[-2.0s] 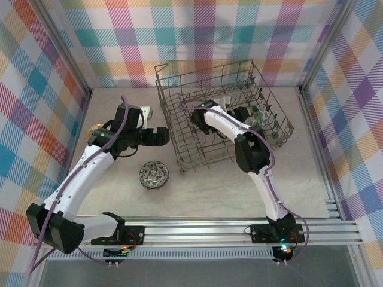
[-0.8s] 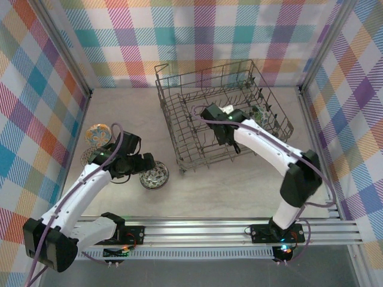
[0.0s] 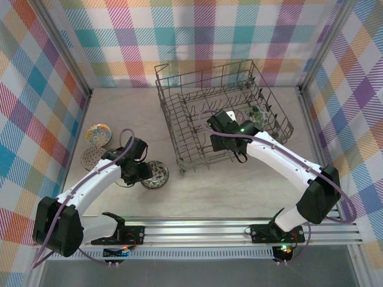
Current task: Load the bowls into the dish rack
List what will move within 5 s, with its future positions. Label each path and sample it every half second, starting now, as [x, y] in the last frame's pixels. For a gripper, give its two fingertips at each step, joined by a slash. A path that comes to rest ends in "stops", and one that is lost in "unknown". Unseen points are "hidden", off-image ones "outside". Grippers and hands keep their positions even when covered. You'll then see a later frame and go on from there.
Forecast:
black leaf-patterned bowl with pink outside: [154, 175] [155, 174] [157, 174] [158, 174] [158, 167] [158, 154] [158, 141] [161, 136] [164, 138] [166, 139] [172, 133]
robot's left gripper: [136, 179]/[147, 175] [139, 178]/[147, 176] [142, 178]/[144, 178] [144, 177]/[144, 177] [140, 168]/[140, 168] [131, 139]/[131, 139] [139, 136]/[139, 135] [145, 138]/[146, 138] [148, 140]/[148, 140] [150, 141]/[151, 141] [143, 138]/[155, 136]
robot's right gripper: [219, 142]/[240, 137] [218, 142]/[239, 136] [218, 143]/[239, 137] [218, 143]/[239, 138] [218, 145]/[240, 139] [204, 142]/[222, 135] [181, 141]/[193, 134] [174, 137]/[181, 133] [177, 133]/[178, 132] [180, 133]/[180, 133] [187, 128]/[187, 128]

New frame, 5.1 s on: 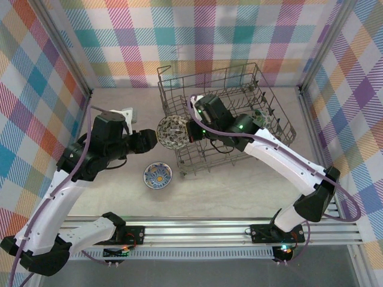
black leaf-patterned bowl with pink outside: [174, 132] [218, 112] [238, 117] [243, 118] [247, 118] [243, 118] [241, 118] [239, 118] [238, 118] [237, 118] [236, 126]
robot's left gripper: [142, 137]/[155, 136] [140, 145]/[155, 143] [139, 147]/[155, 145] [140, 148]/[156, 146] [141, 150]/[157, 147] stops
robot's right gripper: [189, 126]/[190, 126] [234, 106]/[235, 106] [250, 114]/[251, 114] [253, 116]/[254, 116] [253, 114]/[253, 114] [247, 114]/[247, 114] [245, 114]/[245, 114] [242, 113]/[242, 113] [239, 114]/[239, 113] [236, 113]/[236, 113] [231, 122]/[232, 121]

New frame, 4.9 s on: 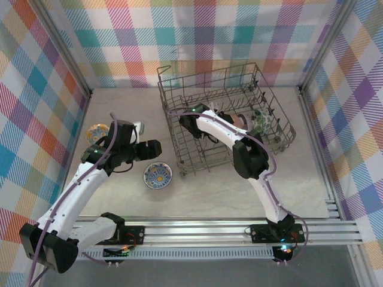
blue and yellow patterned bowl: [157, 175] [157, 175] [157, 175] [157, 175] [157, 174] [153, 165] [151, 154] [153, 144] [156, 135] [159, 135] [161, 135]
robot's left gripper: [143, 151]/[159, 148] [142, 152]/[158, 149] [134, 174]/[150, 168] [139, 184]/[149, 179] [144, 179]/[146, 178] [137, 163]/[138, 163] [132, 146]/[133, 145] [134, 138]/[134, 138] [142, 138]/[143, 138] [145, 138]/[145, 138] [144, 137]/[151, 136]
robot's right gripper: [232, 121]/[233, 120] [222, 124]/[234, 115] [216, 128]/[235, 121] [216, 140]/[235, 133] [213, 142]/[232, 135] [203, 130]/[222, 122] [180, 126]/[196, 117] [167, 129]/[179, 121] [168, 131]/[178, 125] [173, 132]/[175, 131] [175, 131]/[176, 130]

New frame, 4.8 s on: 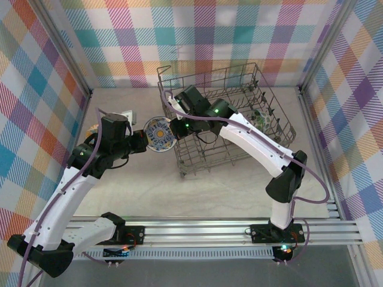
blue and yellow patterned bowl: [160, 134] [163, 136] [191, 129] [218, 121] [240, 115] [236, 116] [232, 117] [231, 118] [231, 118] stops
robot's left gripper: [146, 138]/[146, 138] [141, 136]/[155, 133] [137, 135]/[152, 132] [142, 137]/[157, 134] [143, 140]/[158, 137] [144, 140]/[158, 137] [150, 137]/[165, 135] stops
robot's right gripper: [173, 130]/[174, 129] [176, 130]/[177, 130] [194, 110]/[195, 110] [235, 109]/[236, 109] [245, 118]/[245, 118] [241, 118]/[241, 118] [237, 118]/[238, 118] [236, 116]/[237, 116] [234, 116]/[235, 115] [231, 116]/[232, 116] [229, 117]/[230, 116]

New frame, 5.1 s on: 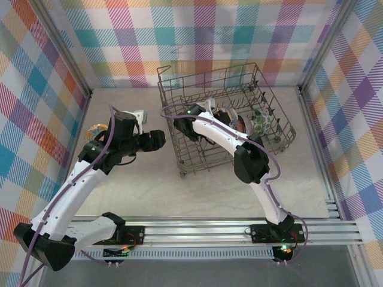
blue and yellow patterned bowl: [228, 118] [228, 119] [227, 120] [226, 126] [227, 127] [228, 128] [229, 128] hidden hidden hidden hidden
robot's left gripper: [147, 137]/[163, 136] [147, 138]/[163, 136] [147, 138]/[163, 136] [147, 138]/[163, 136] [148, 138]/[163, 136] [148, 139]/[163, 137] [148, 139]/[163, 137] [148, 140]/[163, 137] [121, 141]/[137, 133] [105, 153]/[120, 144] [103, 160]/[116, 154]
robot's right gripper: [229, 117]/[229, 117] [229, 117]/[229, 117] [227, 118]/[228, 118] [225, 124]/[229, 120] [224, 127]/[229, 123] [225, 130]/[231, 126] [223, 132]/[235, 124] [217, 137]/[232, 128] [212, 135]/[232, 126] [206, 143]/[226, 133] [206, 147]/[226, 138]

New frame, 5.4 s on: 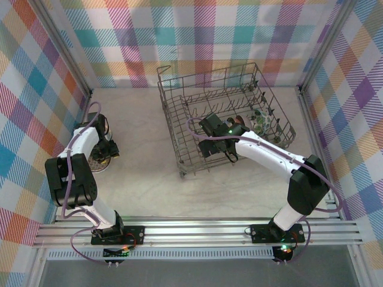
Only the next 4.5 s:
brown lattice-patterned bowl: [96, 159] [96, 162] [107, 162] [123, 159] [122, 160] [122, 160] stops
robot's left gripper: [106, 161]/[114, 157] [108, 162]/[112, 161] [119, 160]/[122, 159] [131, 158]/[139, 155] [128, 160]/[136, 159] [130, 162]/[135, 161] [130, 158]/[136, 158] [129, 162]/[136, 161] [131, 164]/[135, 163] [132, 161]/[133, 161]

